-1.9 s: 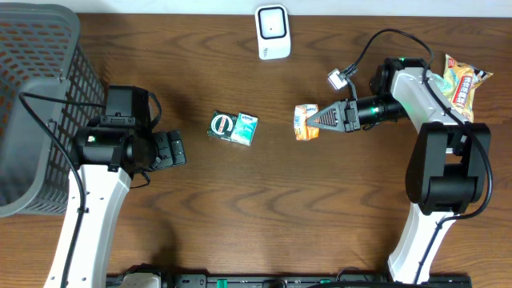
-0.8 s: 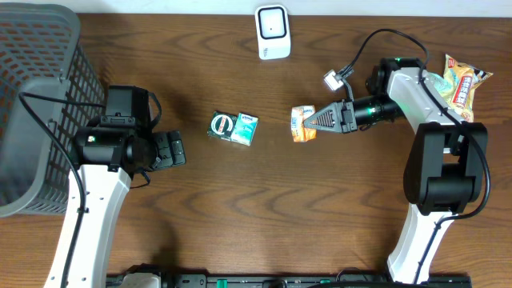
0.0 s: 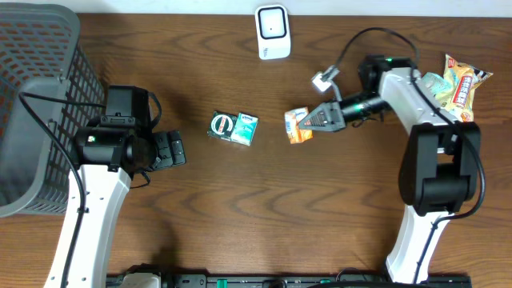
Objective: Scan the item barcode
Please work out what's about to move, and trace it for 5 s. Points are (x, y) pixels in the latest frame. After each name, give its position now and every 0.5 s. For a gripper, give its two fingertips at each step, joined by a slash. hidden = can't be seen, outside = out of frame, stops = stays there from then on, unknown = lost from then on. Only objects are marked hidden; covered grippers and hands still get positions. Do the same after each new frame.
orange tissue pack: (298, 126) (313, 110) (318, 61) hidden hidden hidden hidden hidden hidden hidden hidden
robot's right gripper: (300, 125)/(300, 125) (320, 107)/(320, 107) (321, 42)/(321, 42) outside (285, 14)/(285, 14) (269, 20)/(269, 20) (279, 21)/(279, 21) (282, 20)/(282, 20) outside (453, 43)/(453, 43) (439, 59)/(478, 61)

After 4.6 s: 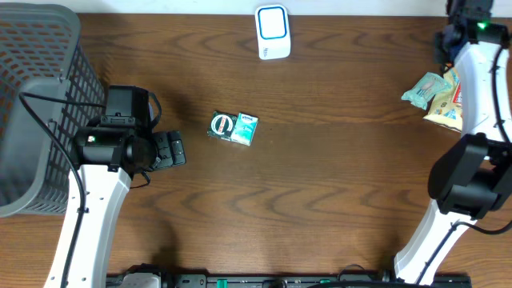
teal tissue pack: (245, 129) (245, 129) (245, 129) (245, 129) (245, 129) (245, 129) (245, 129) (250, 134) (262, 139) (278, 144) hidden
robot's right gripper: (459, 50)/(464, 50) (434, 59)/(476, 61) (368, 44)/(395, 54) (311, 62)/(333, 73) (255, 84)/(284, 86) (242, 89)/(276, 90) (229, 97)/(256, 97) (242, 123)/(259, 124) (272, 137)/(292, 137) (287, 129)/(307, 128) (279, 158)/(289, 157)

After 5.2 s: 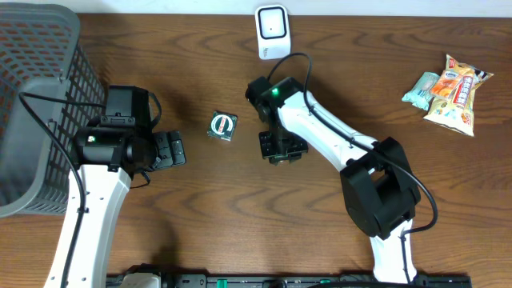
teal tissue pack: hidden hidden (283, 143) (281, 143) (276, 142) (272, 142) stops
robot's right gripper: (277, 163)/(286, 162) (275, 163)/(280, 163) (315, 162)/(319, 162) (323, 145)/(325, 146) (305, 150)/(305, 150) (282, 129)/(283, 129) (292, 135)/(292, 135) (276, 128)/(308, 128) (272, 126)/(303, 123) (267, 127)/(300, 123) (263, 129)/(288, 123)

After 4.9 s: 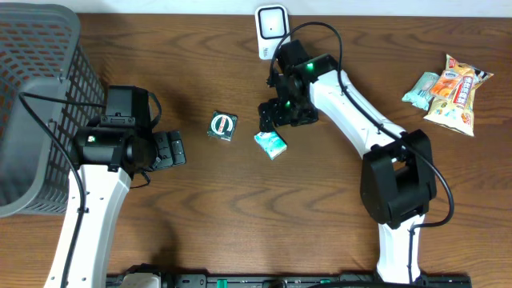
teal tissue pack: (270, 142) (270, 142) (270, 142) (270, 142) (270, 144) (270, 143) (272, 133) (276, 122) (278, 116) stops
robot's right gripper: (262, 129)/(291, 123) (263, 136)/(283, 131) (264, 136)/(282, 131) (265, 139)/(282, 135) (264, 146)/(273, 143) (269, 145)/(272, 145) (270, 136)/(271, 136) (275, 118)/(275, 119) (275, 115)/(275, 116) (275, 116)/(275, 117) (278, 108)/(277, 108)

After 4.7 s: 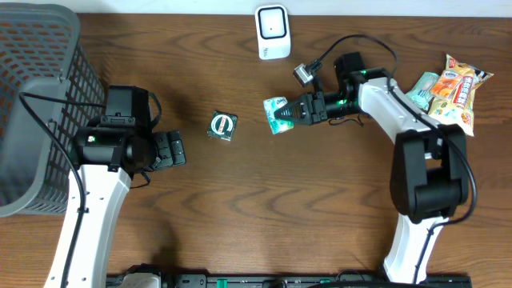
teal tissue pack: (278, 115) (280, 114) (281, 116) (285, 130) (288, 145) (290, 154) (290, 152) (289, 144) (287, 134) (282, 122) (282, 121)
robot's right gripper: (276, 114)/(276, 115) (278, 108)/(277, 108) (277, 121)/(278, 121) (279, 153)/(283, 151) (288, 152)/(302, 149) (288, 148)/(302, 145) (290, 153)/(300, 150) (292, 153)/(292, 153) (290, 133)/(290, 133) (285, 121)/(285, 121) (285, 120)/(285, 120)

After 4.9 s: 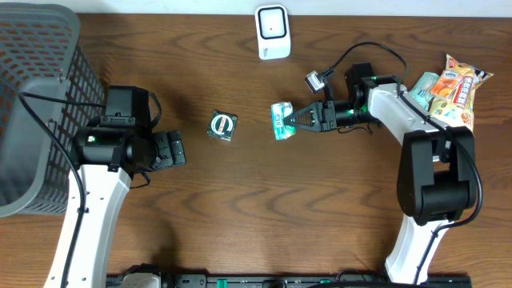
teal tissue pack: (282, 121) (283, 121) (283, 121) (283, 122) (301, 93) hidden hidden (273, 19) (273, 18) stops
robot's right gripper: (285, 121)/(285, 121) (285, 120)/(285, 120) (285, 120)/(285, 120) (285, 122)/(285, 122) (306, 101)/(306, 101) (298, 11)/(298, 11) (278, 16)/(278, 16) (275, 21)/(275, 21) (283, 19)/(283, 19) (286, 4)/(286, 4) (281, 17)/(281, 17)

